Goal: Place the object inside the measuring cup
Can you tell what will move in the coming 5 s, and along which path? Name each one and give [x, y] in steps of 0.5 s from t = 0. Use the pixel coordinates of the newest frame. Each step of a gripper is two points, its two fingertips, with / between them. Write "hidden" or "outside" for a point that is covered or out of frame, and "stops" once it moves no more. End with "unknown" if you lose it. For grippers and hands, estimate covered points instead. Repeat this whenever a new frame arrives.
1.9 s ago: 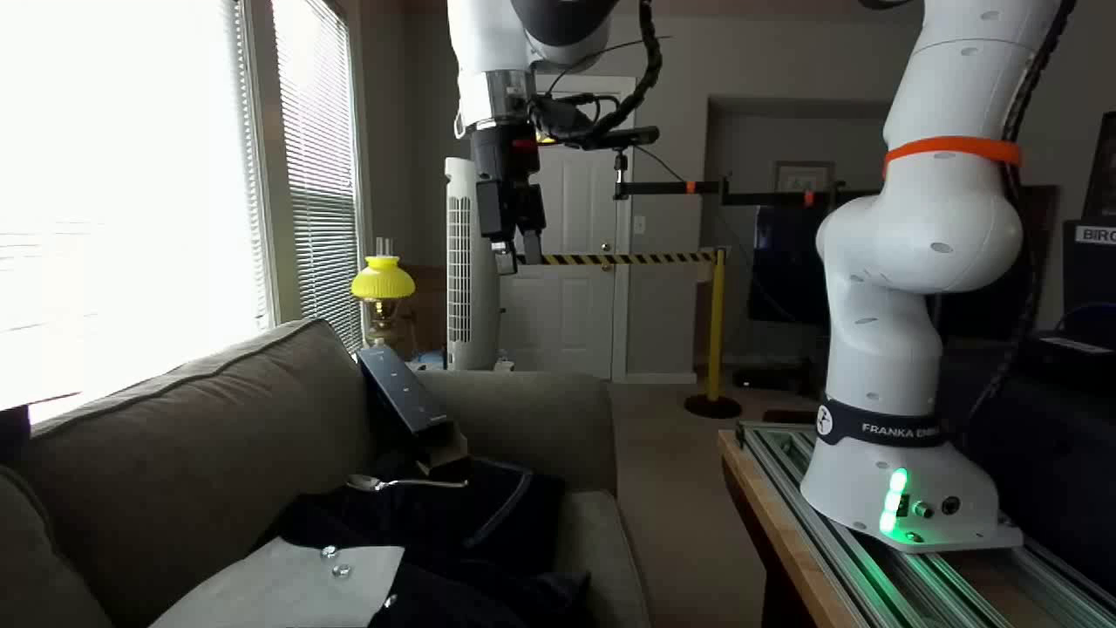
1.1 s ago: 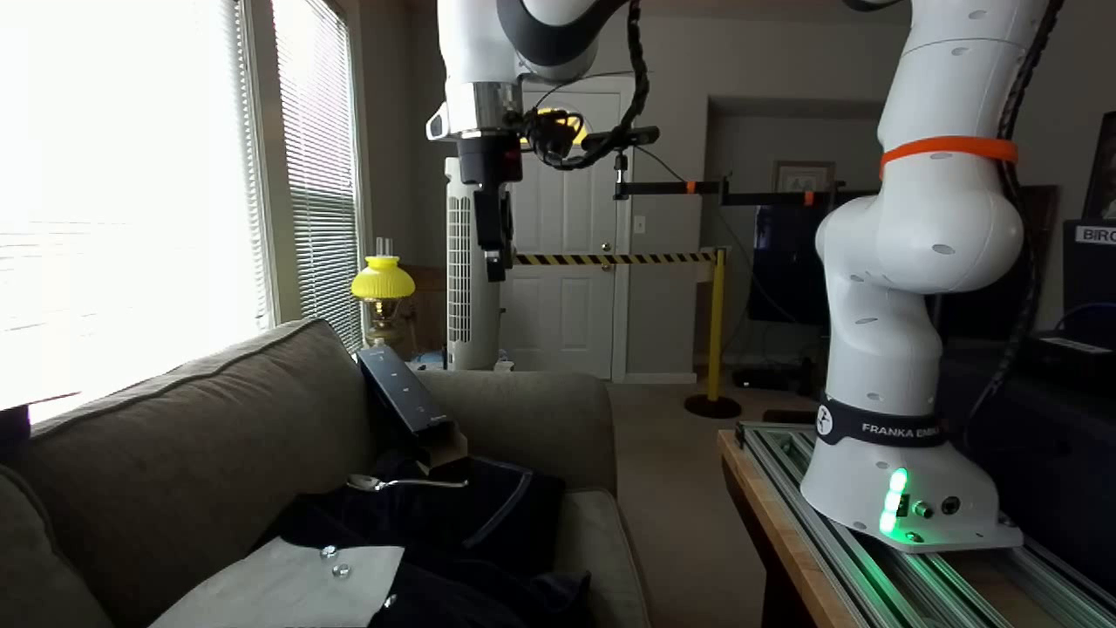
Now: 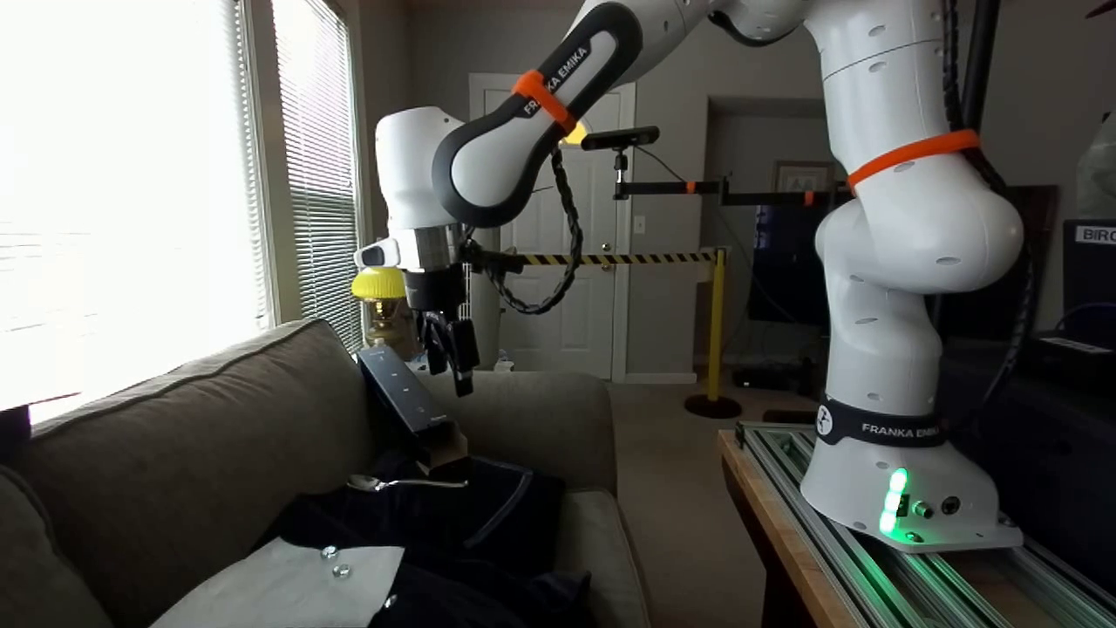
gripper: [438, 373]/[464, 393] [399, 381]/[432, 404] [375, 438]/[424, 460] [391, 478]/[446, 492] [391, 495]/[445, 510] [388, 504]/[442, 518] [381, 526]/[435, 540] [376, 542]/[421, 555] [365, 547]/[405, 560] [366, 552]/[406, 564] [377, 558]/[397, 564]

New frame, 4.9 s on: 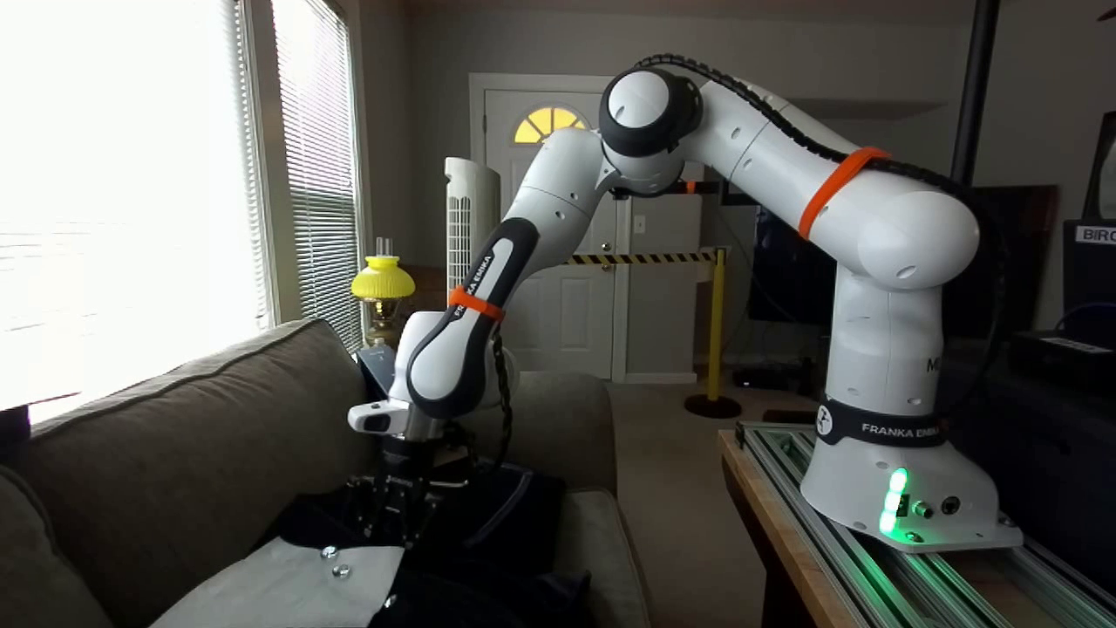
gripper: [373, 555]/[401, 564] [380, 558]/[395, 563] [360, 520]/[374, 525] [335, 439]/[344, 444] [279, 375]/[283, 381] [213, 287]/[212, 291] [135, 279]/[131, 284] [93, 303]/[87, 309] [93, 299]/[86, 305] [90, 303]/[83, 310] [68, 329]/[59, 336]

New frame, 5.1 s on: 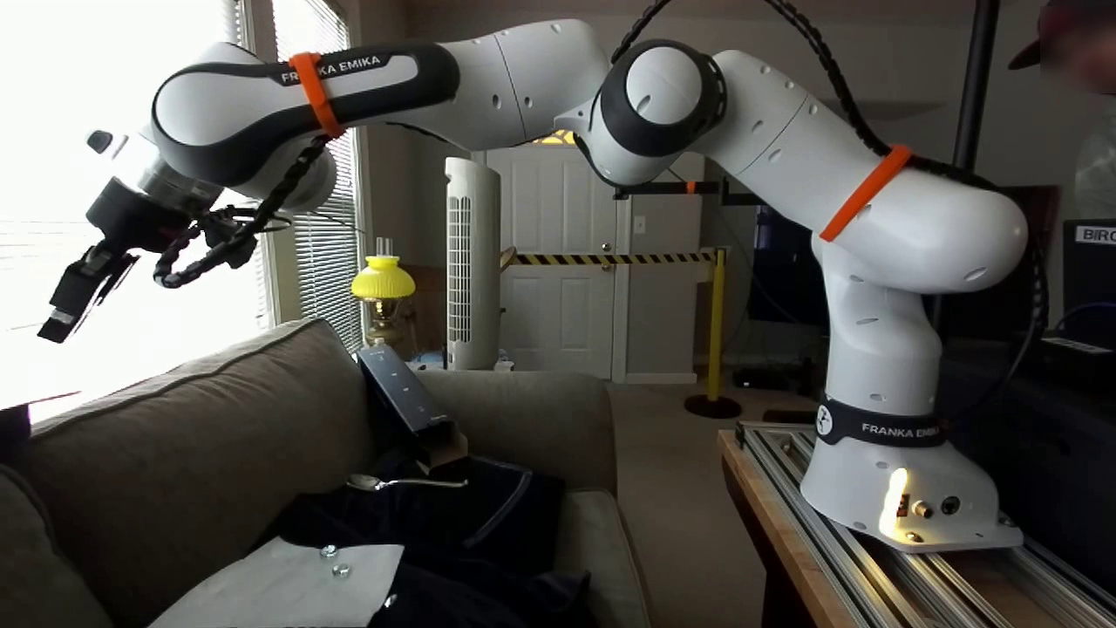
black measuring cup: [14, 427] [14, 427] [14, 427] [14, 427] [14, 427] [14, 427] [14, 427] [15, 427] [33, 430] [83, 454] [147, 595]
gripper: [62, 332]/[53, 339] [48, 351]/[36, 359] [47, 357]/[34, 365] [34, 365]/[20, 373] [25, 371]/[10, 380] [17, 369]/[1, 378] [4, 368]/outside outside [18, 350]/outside [23, 346]/outside [37, 342]/outside

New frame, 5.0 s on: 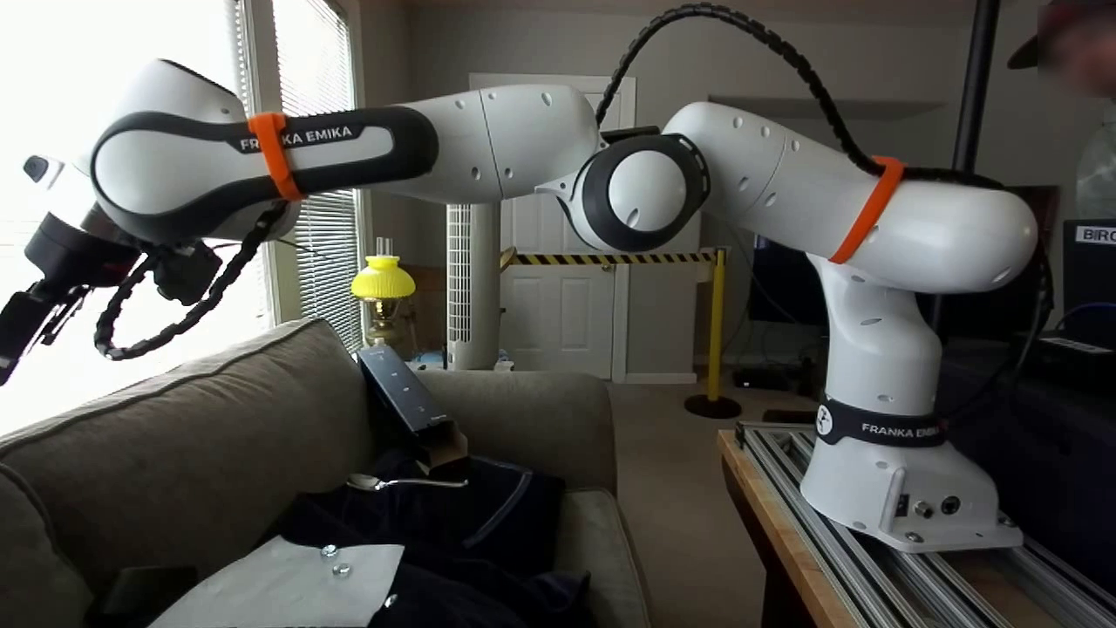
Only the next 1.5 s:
gripper: [37, 342]/outside [124, 323]/[105, 347] [167, 304]/[143, 322] [175, 301]/[135, 321]

